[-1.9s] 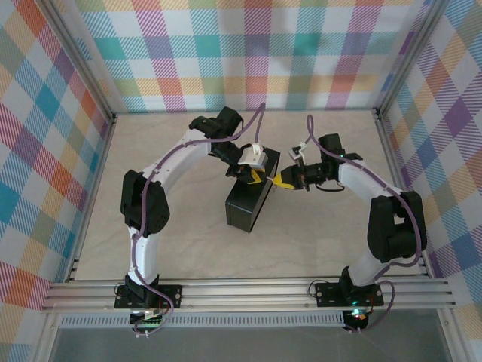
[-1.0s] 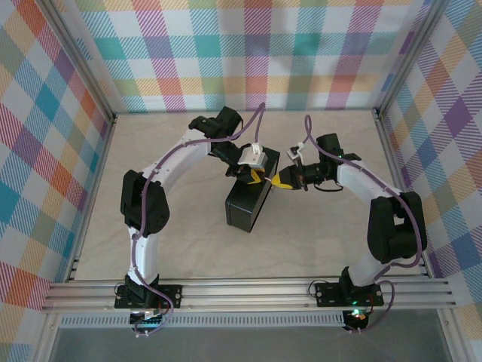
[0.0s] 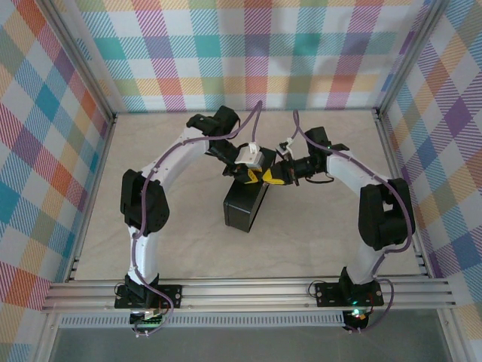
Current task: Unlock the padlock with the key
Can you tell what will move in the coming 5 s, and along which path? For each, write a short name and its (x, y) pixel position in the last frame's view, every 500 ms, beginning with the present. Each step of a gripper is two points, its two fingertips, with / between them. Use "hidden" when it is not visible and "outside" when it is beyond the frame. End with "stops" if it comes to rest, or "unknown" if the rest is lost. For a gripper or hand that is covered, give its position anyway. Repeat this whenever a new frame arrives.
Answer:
black tin box with painted lid: (250, 189) (252, 190) (252, 190) (251, 191) (250, 192) (248, 194) (246, 195) (244, 195) stops
small brass padlock: (255, 175) (257, 176) (257, 176) (257, 177) (256, 178) (256, 180) (256, 181) (255, 182) stops
small silver key: (264, 178) (267, 179) (267, 179) (266, 180) (266, 181) (265, 182) (265, 183) (264, 185) (264, 186) (264, 188) (263, 192)
robot's left gripper: (260, 174)/(258, 181) (261, 176)/(259, 182) (261, 175)/(259, 181) (261, 175)/(259, 181) (260, 175)/(257, 181) (257, 178)/(255, 183) (258, 177)/(255, 183) (257, 177)/(255, 182) (257, 178)/(255, 184) (261, 175)/(257, 186) (253, 154)/(250, 167)
robot's right gripper: (264, 179)/(264, 179) (269, 173)/(270, 177) (272, 178)/(273, 180) (268, 179)/(268, 180) (275, 173)/(277, 176) (272, 182)/(277, 173) (267, 180)/(271, 171) (264, 183)/(266, 178) (264, 184)/(265, 183) (262, 192)/(266, 185) (263, 191)/(269, 182)

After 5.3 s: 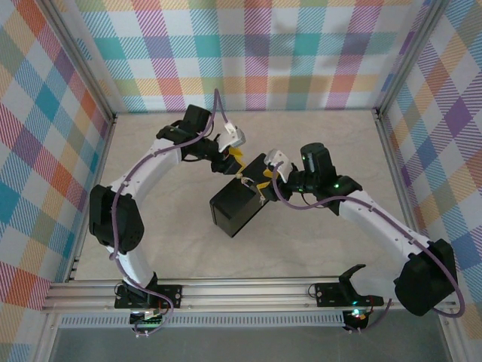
black tin box with painted lid: (242, 195) (242, 195) (243, 194) (244, 194) (246, 192) (252, 184) (251, 180) (248, 179) (245, 179) stops
small brass padlock: (252, 185) (252, 185) (252, 184) (251, 183) (251, 180) (250, 169) (249, 164) hidden hidden hidden hidden
robot's left gripper: (242, 156)/(244, 166) (221, 153)/(230, 160) (218, 175)/(227, 182) (218, 177)/(227, 183) (223, 180)/(231, 185) (235, 192)/(242, 197) (235, 192)/(242, 197) (223, 178)/(232, 182) (225, 177)/(234, 180) (218, 170)/(229, 173) (210, 164)/(222, 166)
robot's right gripper: (258, 187)/(264, 175) (253, 191)/(258, 178) (251, 194)/(255, 182) (252, 188)/(255, 182) (252, 181)/(257, 179) (253, 168)/(257, 169) (246, 164)/(251, 165) (265, 155)/(271, 156) (264, 157)/(269, 158) (283, 163)/(289, 163) (310, 180)/(324, 185)

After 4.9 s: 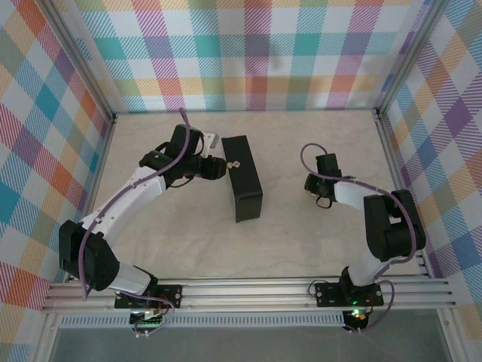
black tin box with painted lid: (242, 179) (242, 179) (242, 179) (242, 179) (241, 179) (255, 173) (255, 173) (256, 171) (256, 169) (257, 167) (250, 167)
robot's left gripper: (211, 165)/(223, 167) (198, 162)/(210, 163) (194, 161)/(206, 162) (194, 163)/(206, 163) (195, 165)/(206, 165) (217, 178)/(227, 180) (232, 170)/(241, 171) (229, 164)/(239, 166) (233, 159)/(243, 161) (231, 156)/(241, 157) (182, 156)/(207, 155)
robot's right gripper: (310, 183)/(321, 187) (281, 165)/(305, 167) (237, 180)/(260, 172) (232, 183)/(256, 176) (230, 184)/(253, 178) (261, 173)/(278, 177) (265, 181)/(277, 189) (263, 179)/(277, 187) (272, 174)/(286, 185) (279, 168)/(293, 180) (311, 165)/(335, 171)

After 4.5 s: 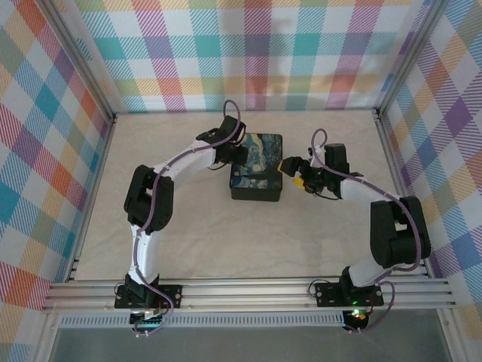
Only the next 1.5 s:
black tin box with painted lid: (257, 167) (250, 167) (244, 167) (239, 167)
robot's left gripper: (231, 156)/(241, 157) (183, 156)/(208, 155) (148, 174)/(174, 170) (144, 172)/(171, 168)
robot's right gripper: (279, 168)/(293, 180) (311, 165)/(334, 170) (324, 175)/(349, 180) (322, 174)/(346, 176)

